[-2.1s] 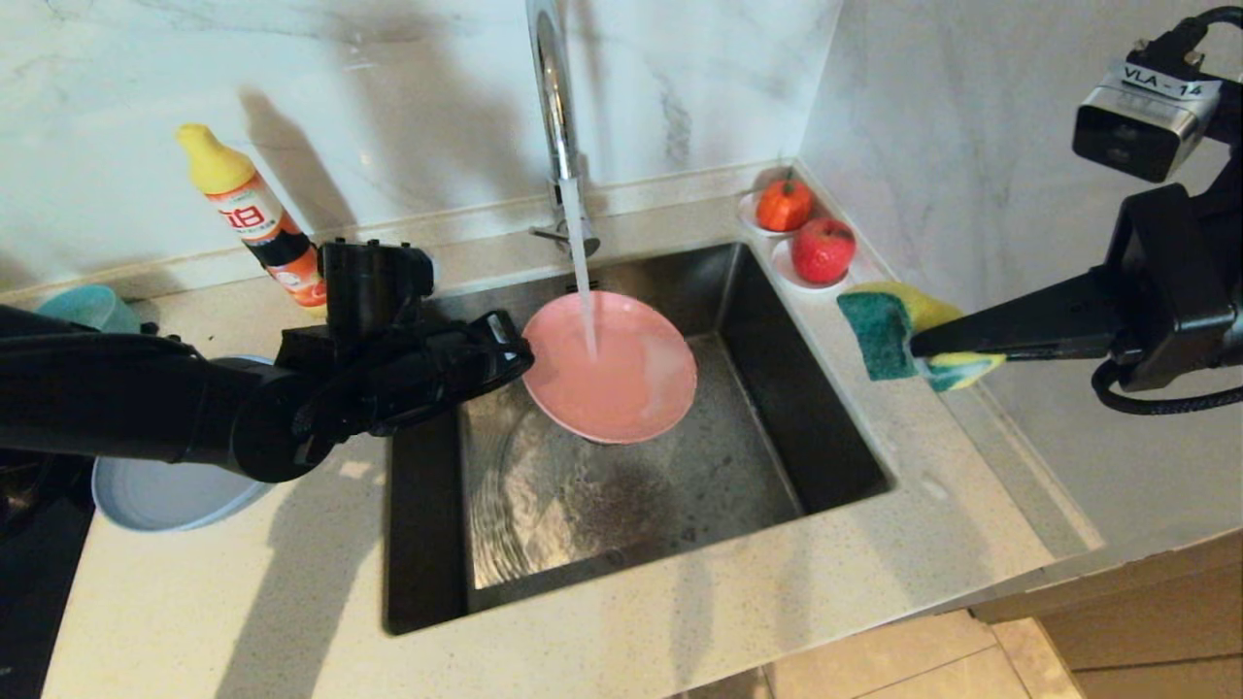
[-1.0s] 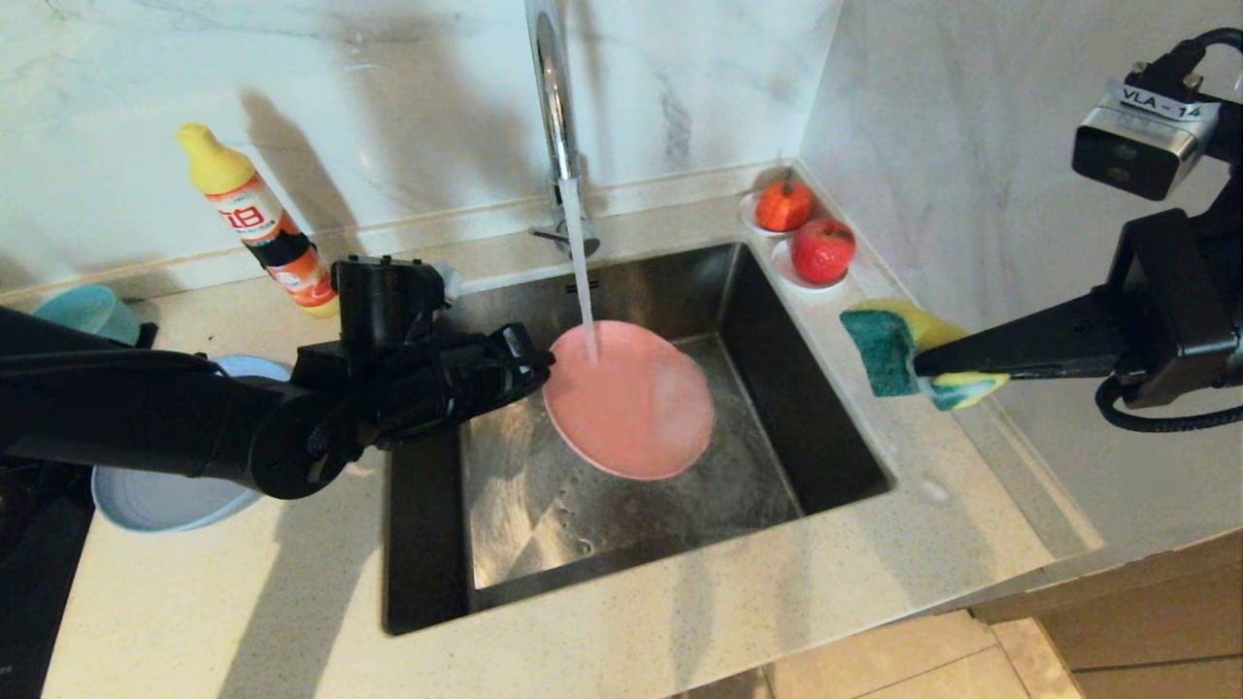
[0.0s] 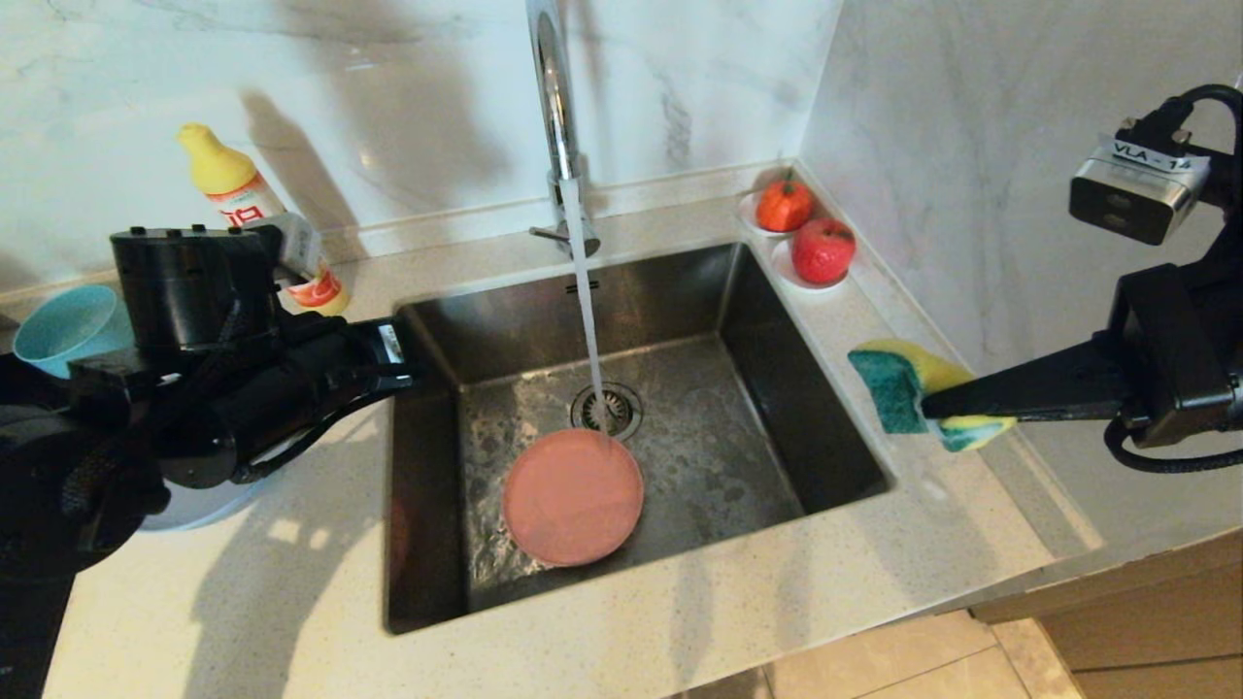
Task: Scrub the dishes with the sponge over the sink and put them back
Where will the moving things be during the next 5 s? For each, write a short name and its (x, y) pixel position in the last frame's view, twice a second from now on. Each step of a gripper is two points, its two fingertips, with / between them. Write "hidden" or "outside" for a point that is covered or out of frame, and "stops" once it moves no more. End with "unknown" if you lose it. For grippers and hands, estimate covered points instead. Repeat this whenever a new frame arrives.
yellow and green sponge: (928, 394) (936, 407) (938, 416) (941, 419) (930, 410) (917, 424) (916, 427) stops
robot's left gripper: (400, 334)/(401, 334) (385, 361)/(387, 361) (389, 388)/(390, 388) (405, 377)/(406, 377) (444, 359)/(445, 358) (475, 366)/(476, 365) (491, 402)/(492, 401) (485, 433)/(512, 423) (465, 453)/(525, 432) (471, 461)/(540, 436) (473, 468)/(547, 444)
robot's right gripper: (943, 404)/(944, 405) (951, 416)/(952, 417) (953, 428)/(954, 429) (957, 431)/(958, 432) (944, 421)/(945, 422) (927, 435)/(928, 436) (924, 443)/(925, 443) stops

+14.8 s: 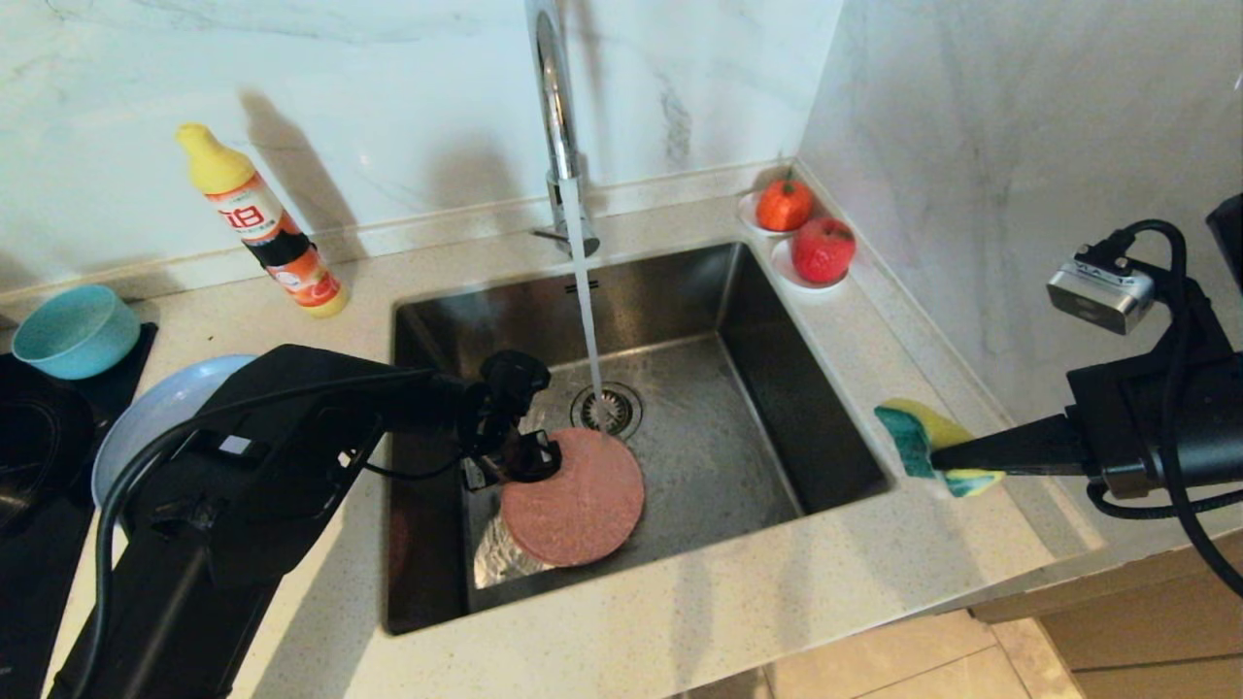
robot's left gripper: (486, 485)/(554, 464) (487, 484)/(555, 463) (488, 483)/(555, 463) (488, 484)/(555, 463) (489, 485)/(556, 464) (489, 487)/(556, 466) (501, 483)/(545, 469) (520, 458)/(520, 457) (521, 464)/(521, 464) stops

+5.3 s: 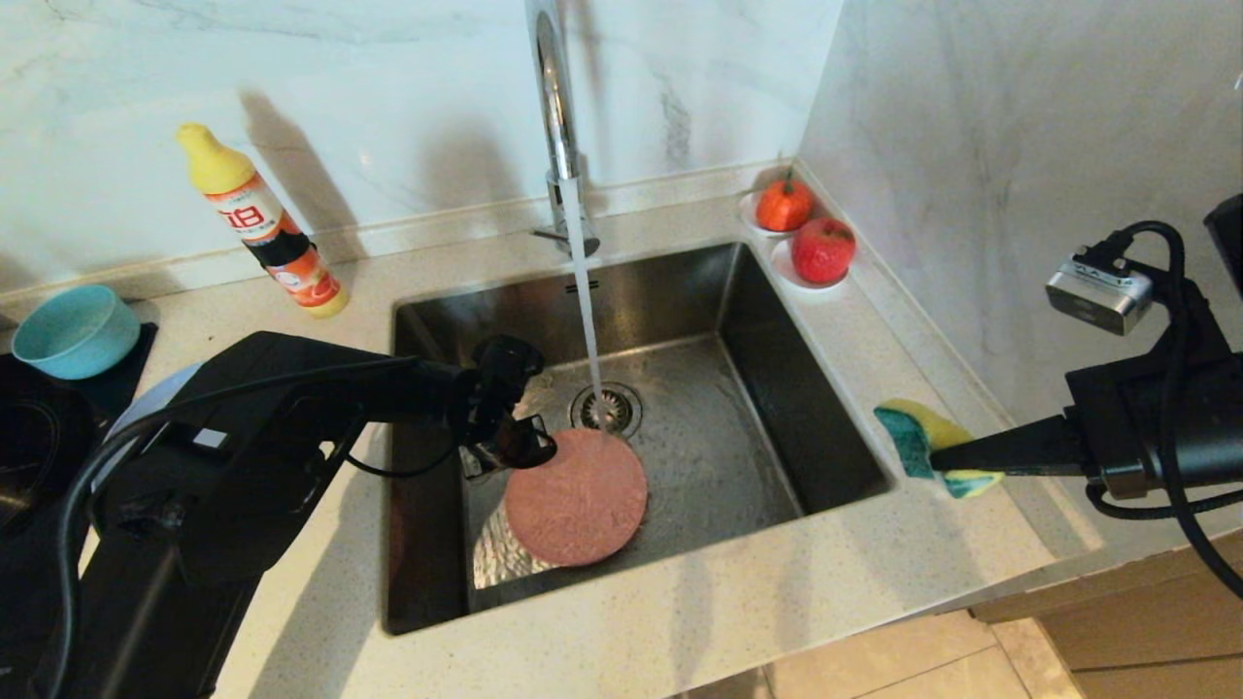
robot's left gripper: (498, 467)/(538, 453) (488, 468)/(545, 448) (484, 465)/(549, 443) (480, 466)/(545, 444) (481, 472)/(546, 449) (481, 475)/(546, 453) (479, 483)/(544, 462) (478, 489)/(544, 469) (478, 491)/(544, 470) stops

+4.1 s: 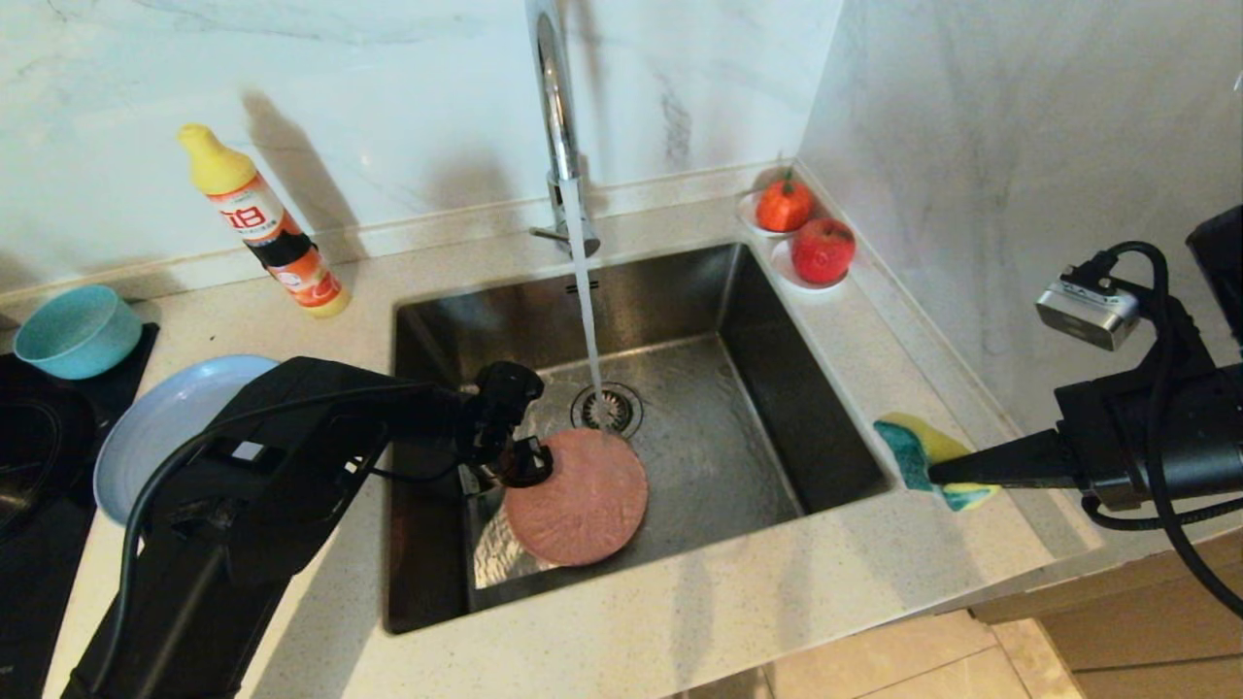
robot's left gripper: (478, 491)/(544, 470) (479, 494)/(544, 473) (493, 488)/(531, 476) (507, 485)/(517, 482) (507, 485)/(517, 481) (506, 485)/(517, 481) (500, 491)/(502, 491) (490, 468)/(491, 468) (494, 447)/(495, 447) (492, 426)/(493, 426) (469, 404)/(470, 403)

